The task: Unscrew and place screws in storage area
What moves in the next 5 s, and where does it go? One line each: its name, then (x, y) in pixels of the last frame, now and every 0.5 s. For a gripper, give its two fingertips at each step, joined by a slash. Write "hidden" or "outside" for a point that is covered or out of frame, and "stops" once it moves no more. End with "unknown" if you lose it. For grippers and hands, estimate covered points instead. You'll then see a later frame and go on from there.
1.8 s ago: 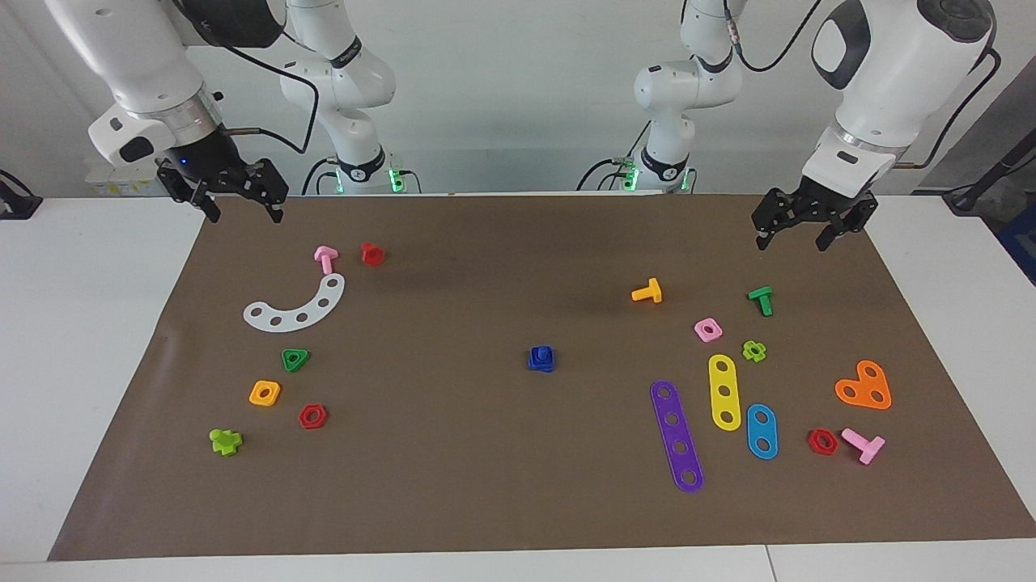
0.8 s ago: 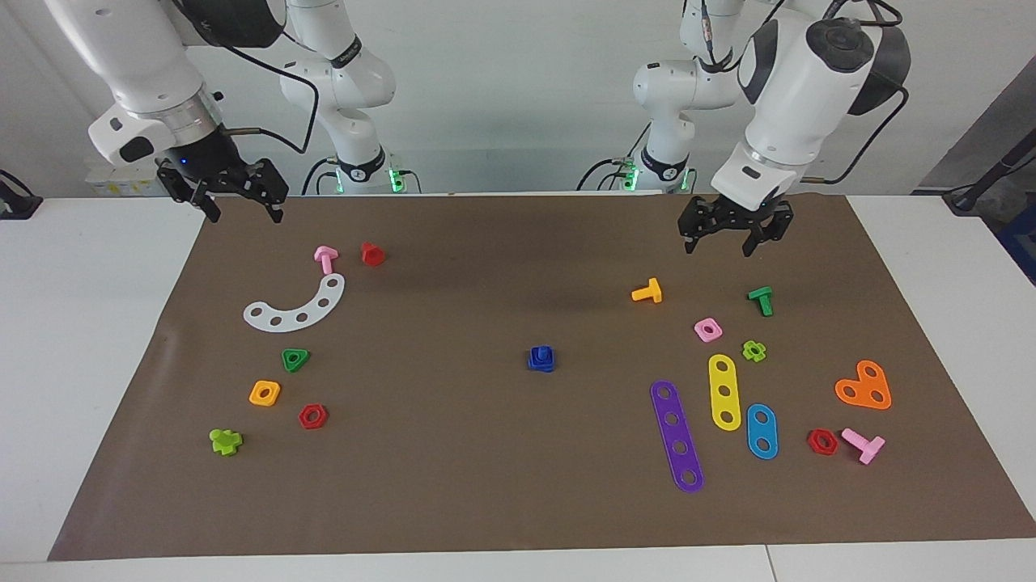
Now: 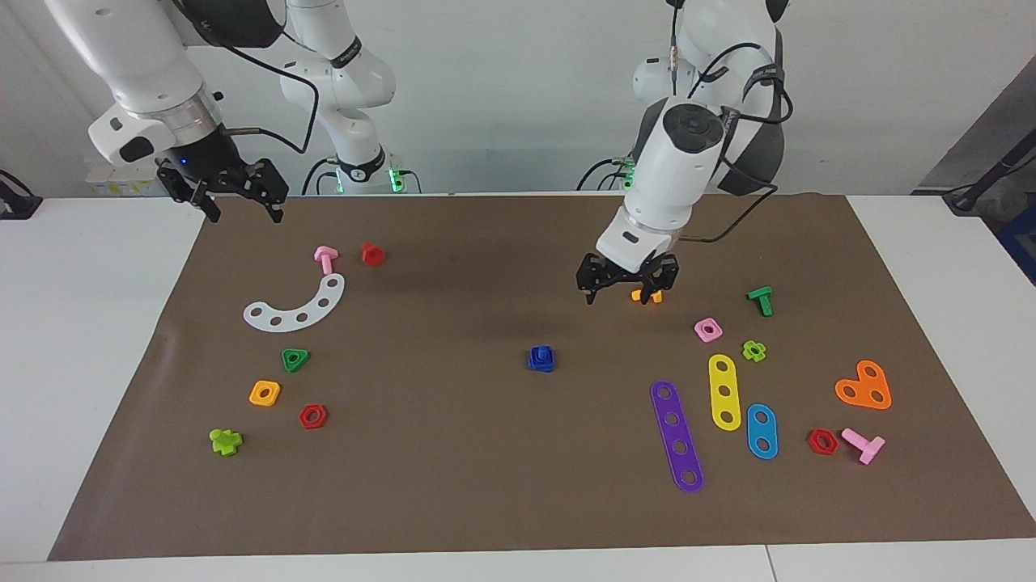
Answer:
robot's left gripper: (561, 320)/(609, 318) (528, 350)/(574, 350) (527, 358)/(570, 359) (523, 357)/(564, 358) (522, 354)/(559, 355) (522, 353)/(555, 353) (524, 354)/(553, 353) (527, 354)/(551, 354) stops

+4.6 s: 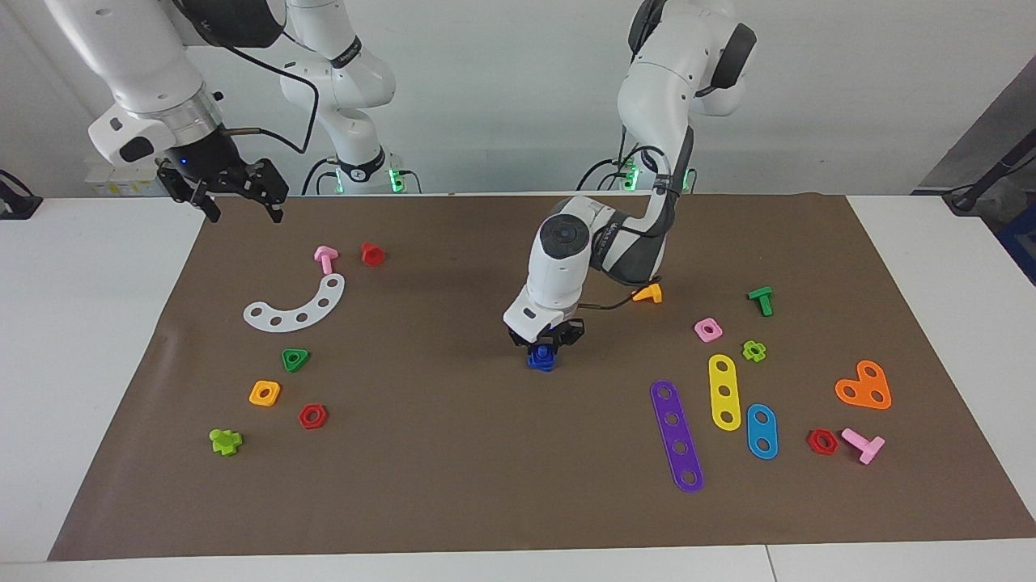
blue square nut: (542, 354) (545, 351) (563, 356) (659, 377) (670, 362) stops
robot's left gripper: (531, 352)/(553, 351) (533, 349)/(556, 348) (561, 356)/(584, 354) (646, 370)/(670, 370) (662, 353)/(684, 356) (665, 344)/(710, 350) (727, 303)/(779, 304) (763, 253)/(817, 251) (758, 244)/(811, 244) stops
robot's right gripper: (218, 217)/(276, 218) (218, 217)/(276, 218) (218, 217)/(276, 218) (218, 217)/(276, 218) (223, 218)/(281, 218) (286, 252)/(345, 249) (454, 315)/(506, 313) (518, 362)/(566, 358) (525, 361)/(570, 357) (528, 359)/(554, 356) (534, 361)/(556, 359)

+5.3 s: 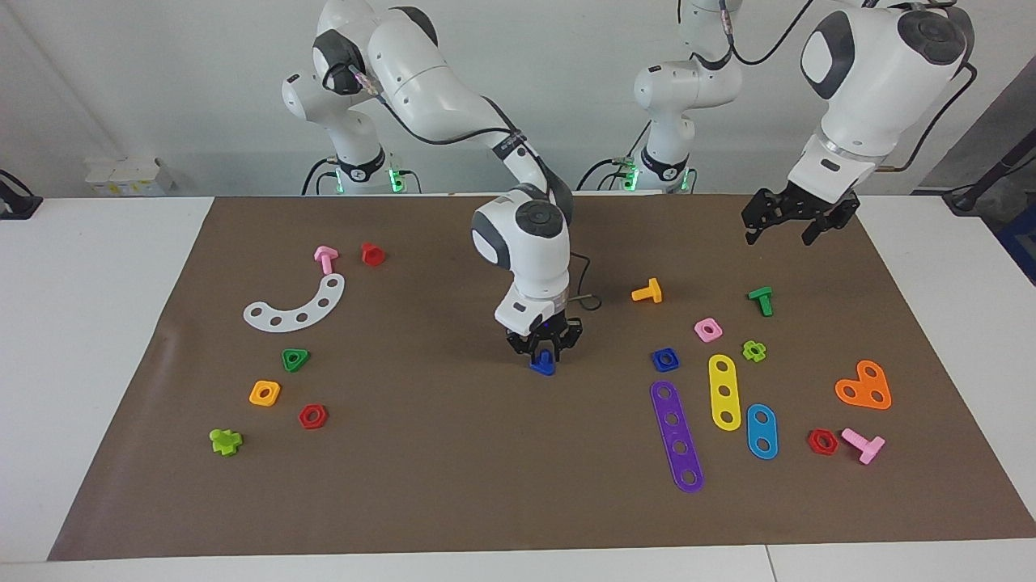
blue triangular-head screw: (542, 362) (542, 362) (542, 362) (413, 354) (348, 359) stops
robot's right gripper: (533, 362)/(555, 359) (538, 360)/(547, 359) (533, 360)/(543, 359) (405, 351)/(416, 351) (342, 358)/(352, 357) (341, 357)/(350, 357) (318, 356)/(354, 354) (243, 291)/(296, 294) (216, 203)/(273, 206) (211, 211)/(269, 215) (209, 211)/(267, 216)

